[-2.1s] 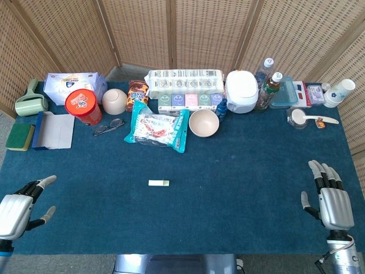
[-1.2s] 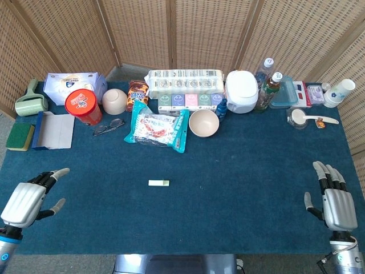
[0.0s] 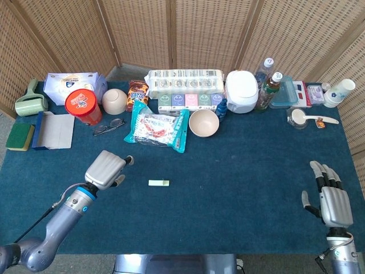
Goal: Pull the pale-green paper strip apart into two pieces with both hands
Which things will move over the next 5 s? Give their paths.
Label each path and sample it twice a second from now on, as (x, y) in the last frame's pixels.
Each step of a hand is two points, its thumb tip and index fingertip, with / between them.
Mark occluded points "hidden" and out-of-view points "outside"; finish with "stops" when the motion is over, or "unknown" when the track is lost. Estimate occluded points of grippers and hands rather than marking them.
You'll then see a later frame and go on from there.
left robot hand: (124, 176)/(132, 163) (132, 185)/(139, 169) (140, 188)/(148, 172) (146, 188)/(153, 175) (149, 188)/(154, 177) (150, 187)/(155, 177) (150, 187)/(155, 178) (151, 187)/(155, 178) stops
right robot hand: (304, 191)/(311, 162) (304, 191)/(312, 161) (305, 192)/(313, 162) (307, 193)/(315, 164) (309, 194)/(318, 165) (311, 195)/(320, 166) (313, 196)/(322, 167) (314, 197)/(323, 169) stops

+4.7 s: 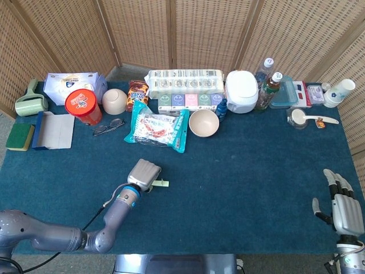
pale-green paper strip pad: (159, 183) (159, 181) (147, 174) (127, 176) (115, 182) (121, 185) (132, 184) (138, 178) (145, 176) (151, 176) (157, 177)
thin pale-green paper slip: (159, 183) (159, 181) (147, 174) (127, 176) (115, 182) (121, 185) (132, 184) (138, 178) (145, 176) (151, 176) (157, 177)
left robot hand: (152, 186)/(155, 180) (152, 184)/(155, 177) (139, 177)/(143, 170) (119, 178)/(122, 170) (107, 184)/(110, 177) (113, 186)/(117, 179) (123, 184)/(129, 177) (130, 177)/(135, 171) (137, 175)/(142, 169) (143, 175)/(148, 169) (149, 176)/(154, 170)
right robot hand: (315, 199)/(325, 170) (314, 198)/(324, 169) (305, 194)/(314, 166) (288, 190)/(294, 161) (266, 190)/(269, 160) (245, 192)/(243, 163) (227, 191)/(222, 163) (218, 186)/(214, 156) (209, 187)/(201, 168) (199, 186)/(193, 175) (190, 187)/(183, 176)

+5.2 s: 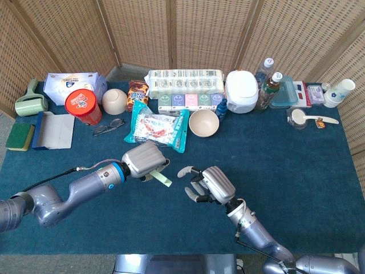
pale-green paper strip pad: (160, 178) (166, 179) stops
thin pale-green paper slip: (160, 178) (166, 179) stops
left robot hand: (152, 176)/(157, 170) (159, 178)/(164, 172) stops
right robot hand: (186, 188)/(179, 176) (182, 188)/(176, 179) (182, 189)/(177, 182) (179, 191)/(172, 180) (180, 189)/(173, 178) (178, 190)/(171, 177) (177, 190)/(169, 177) (177, 189)/(169, 176) (179, 187)/(171, 173) (177, 191)/(169, 178) (177, 191)/(171, 182)

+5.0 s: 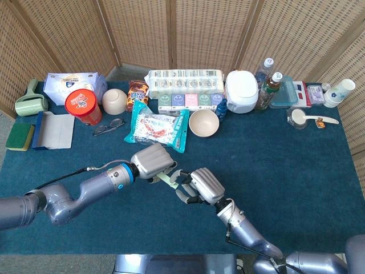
pale-green paper strip pad: (167, 180) (168, 180) (168, 182) (168, 182) (165, 182) (161, 182) (155, 180) (145, 176) (136, 172) (131, 169) (140, 168)
thin pale-green paper slip: (167, 180) (168, 180) (168, 182) (168, 182) (167, 183) (167, 184) (175, 184) (193, 183) (211, 194) (215, 198) (216, 197)
left robot hand: (160, 179)/(165, 172) (161, 179)/(167, 174) (161, 180)/(166, 174) (161, 180)/(166, 175) (159, 180)/(164, 175) (154, 180)/(160, 174) (148, 179)/(153, 173) (138, 176)/(142, 169) (129, 173)/(133, 166) (127, 168)/(132, 161) (119, 169)/(131, 147)
right robot hand: (177, 191)/(171, 182) (175, 190)/(171, 184) (173, 190)/(172, 187) (173, 189)/(172, 187) (173, 189)/(172, 187) (174, 189)/(174, 188) (180, 188)/(180, 186) (191, 184)/(191, 183) (208, 180)/(204, 158) (218, 177)/(214, 147) (227, 173)/(224, 143)

